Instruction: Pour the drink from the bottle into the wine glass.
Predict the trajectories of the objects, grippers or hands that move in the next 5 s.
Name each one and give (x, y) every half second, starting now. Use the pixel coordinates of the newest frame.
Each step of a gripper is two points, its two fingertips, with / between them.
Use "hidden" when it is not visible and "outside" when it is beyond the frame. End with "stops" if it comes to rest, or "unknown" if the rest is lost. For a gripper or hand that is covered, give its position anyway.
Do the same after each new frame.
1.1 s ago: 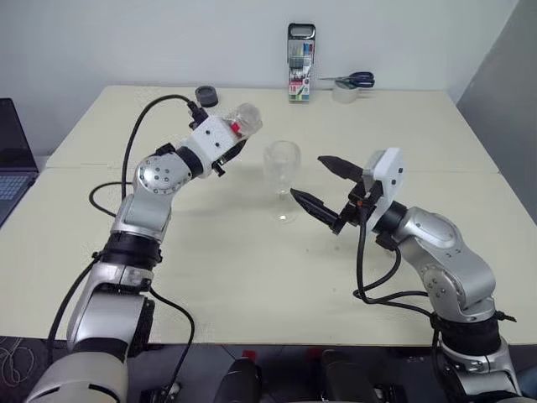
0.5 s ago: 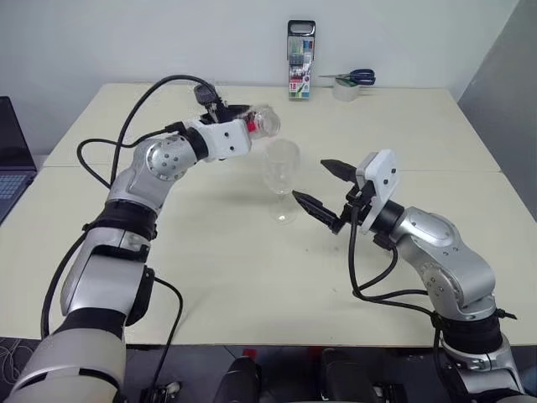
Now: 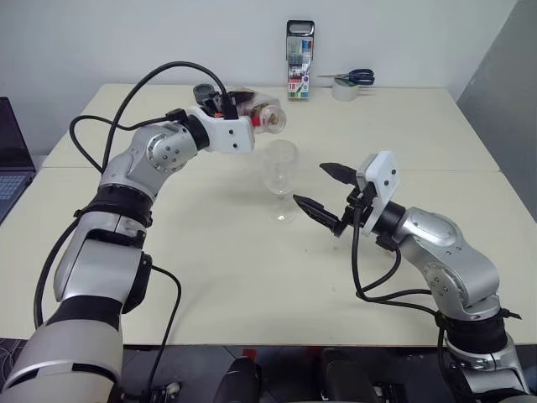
clear plastic bottle with red label: (246, 110) (247, 108) (245, 106) (241, 104) (237, 99) (237, 96) (241, 96) (244, 94) (245, 93) (246, 92) (246, 100)
left gripper: (254, 94)/(234, 127) (256, 93)/(234, 126) (254, 92)/(232, 125) (250, 90)/(229, 123) (245, 85)/(225, 119) (246, 82)/(225, 116) (249, 81)/(229, 115) (252, 78)/(232, 114) (253, 77)/(233, 112) (254, 76)/(234, 112) (253, 83)/(235, 118)
right gripper: (319, 165)/(293, 196) (321, 165)/(295, 195) (321, 166)/(295, 196) (320, 167)/(295, 197) (317, 168)/(292, 199) (314, 171)/(288, 202) (311, 175)/(285, 207) stops

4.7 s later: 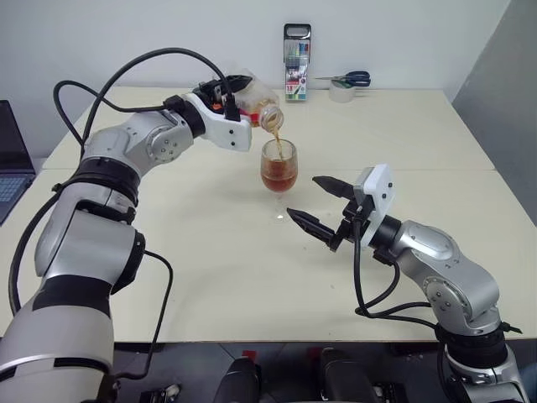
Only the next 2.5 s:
clear plastic bottle with red label: (245, 94) (248, 103) (214, 145) (191, 170) (187, 175) (189, 174)
left gripper: (253, 78)/(233, 113) (253, 86)/(236, 121) (227, 139)/(197, 147) (206, 170)/(171, 170) (203, 181)/(163, 182) (203, 198)/(158, 198)
right gripper: (312, 178)/(286, 208) (312, 176)/(286, 207) (300, 180)/(276, 215) (288, 184)/(266, 222) (284, 187)/(263, 226) (308, 197)/(283, 224)

